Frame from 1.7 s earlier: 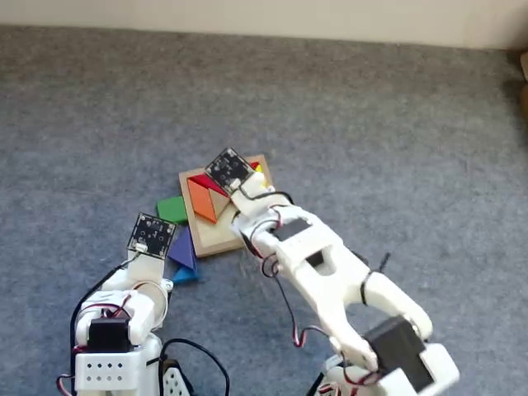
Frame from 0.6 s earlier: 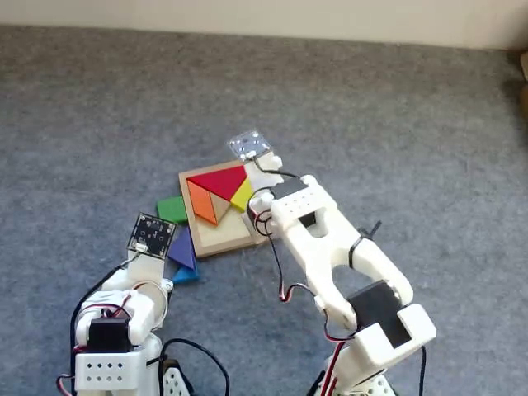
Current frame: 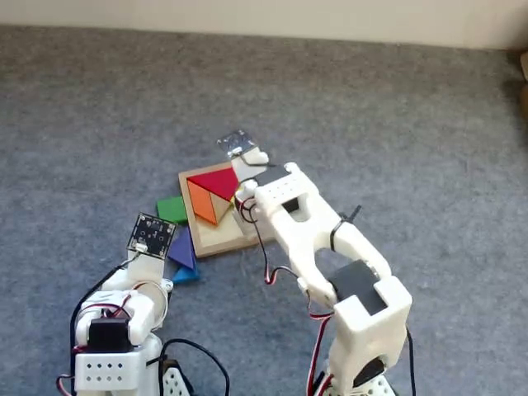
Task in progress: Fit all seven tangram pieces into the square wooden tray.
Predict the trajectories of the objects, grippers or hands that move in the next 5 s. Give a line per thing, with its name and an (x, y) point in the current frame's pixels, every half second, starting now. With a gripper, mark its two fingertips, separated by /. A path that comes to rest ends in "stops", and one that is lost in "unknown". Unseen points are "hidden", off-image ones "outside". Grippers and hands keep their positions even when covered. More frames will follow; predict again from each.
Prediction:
square wooden tray: (230, 205) (240, 216) (249, 227) (257, 236) stops
green square piece: (172, 210) (168, 211) (164, 211) stops
purple triangle: (183, 250) (177, 251) (172, 253) stops
large red triangle: (226, 180) (237, 190) (248, 201) (257, 209) stops
large yellow triangle: (256, 197) (265, 210) (275, 223) (283, 232) stops
orange parallelogram: (201, 200) (210, 210) (220, 219) (228, 226) stops
small tan triangle: (219, 203) (228, 214) (237, 226) (245, 234) stops
left gripper: (153, 266)/(165, 269) (153, 266)/(165, 269) (153, 266)/(165, 269) (153, 266)/(165, 269) (153, 266)/(165, 269) (153, 266)/(165, 269) (153, 266)/(165, 269) (150, 263)/(162, 267) (136, 253)/(149, 257) (121, 242)/(135, 247) (110, 233)/(128, 239)
right gripper: (246, 238)/(261, 230) (261, 251)/(277, 244) (276, 264)/(292, 257) (287, 271)/(304, 265) (314, 259)/(331, 255) (336, 249)/(353, 247) (338, 255)/(355, 255) (335, 264)/(354, 267) (337, 270)/(355, 271) (339, 275)/(356, 275) (340, 280)/(356, 279)

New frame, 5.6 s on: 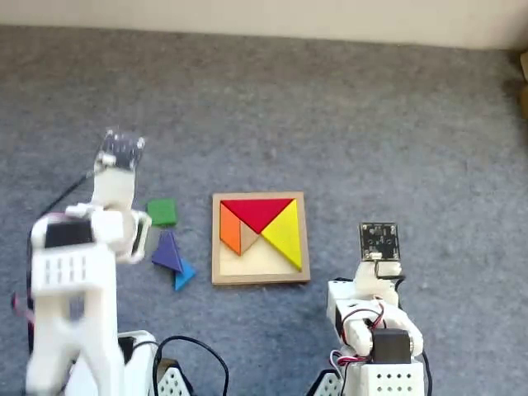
green square piece: (162, 212) (162, 212) (162, 212) (162, 215) (162, 216) (160, 215) (177, 215) (223, 217) (238, 232) (254, 248) (261, 253)
left gripper: (114, 230)/(153, 241) (138, 214)/(177, 221) (145, 209)/(184, 216) (147, 211)/(185, 219) (140, 216)/(188, 220) (144, 215)/(177, 221) (163, 214)/(194, 222) (210, 215)/(239, 228) (225, 229)/(251, 244) (240, 242)/(263, 260) (243, 246)/(266, 264)

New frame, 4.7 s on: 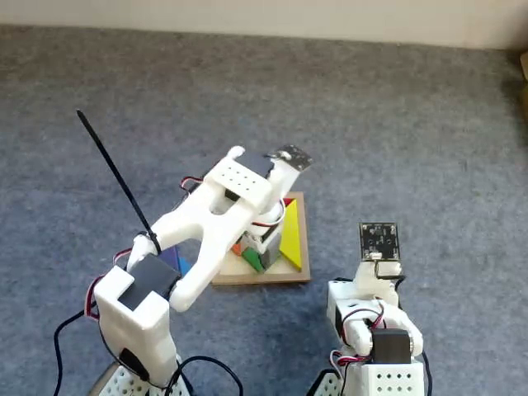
left gripper: (246, 247)/(268, 266) (240, 243)/(263, 260) (219, 229)/(244, 243) (179, 229)/(211, 243) (145, 252)/(183, 266) (122, 256)/(160, 269) (136, 262)/(172, 278) (158, 268)/(192, 288) (174, 272)/(207, 296) (167, 269)/(199, 293) (167, 267)/(197, 285)

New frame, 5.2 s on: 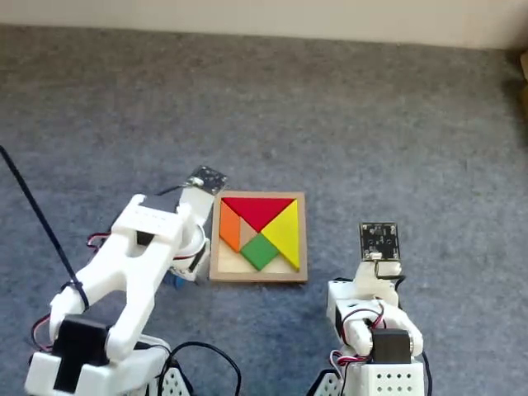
small blue triangle: (182, 273) (182, 273) (176, 271) hidden hidden hidden (255, 239) stops
left gripper: (167, 266)/(196, 282) (164, 268)/(189, 285) (166, 266)/(185, 276) (205, 254)/(223, 266) (234, 249)/(251, 262) (243, 246)/(261, 260) (245, 234)/(264, 245) (241, 226)/(258, 236) (239, 225)/(254, 234) stops

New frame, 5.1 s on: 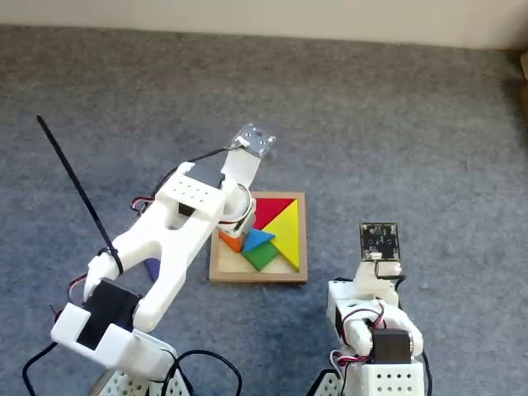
small blue triangle: (257, 238) (264, 248) (268, 256) (277, 263) stops
purple triangle: (157, 260) (157, 260) (157, 260) (157, 260) (157, 260) (157, 260) (157, 260) (157, 260) (159, 260) (165, 261) (179, 256)
left gripper: (236, 225)/(250, 233) (248, 234)/(261, 243) (252, 242)/(264, 250) (256, 249)/(269, 258) (224, 239)/(241, 250) (156, 247)/(190, 259) (143, 254)/(175, 266) (144, 256)/(172, 266) (145, 255)/(176, 265) (150, 256)/(179, 266) (161, 250)/(194, 259)

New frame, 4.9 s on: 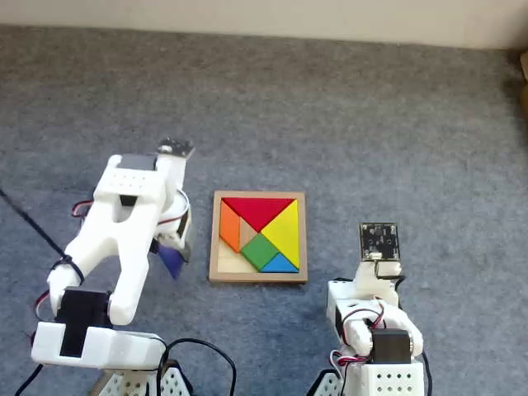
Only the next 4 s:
purple triangle: (172, 256) (206, 256) (227, 259) (235, 255) (235, 256) (232, 259) stops
left gripper: (154, 249)/(187, 261) (187, 253)/(222, 255) (205, 259)/(240, 250) (213, 257)/(248, 245) (209, 251)/(243, 238) (203, 245)/(236, 232) (192, 241)/(224, 226) (175, 223)/(191, 219) (178, 215)/(188, 215)

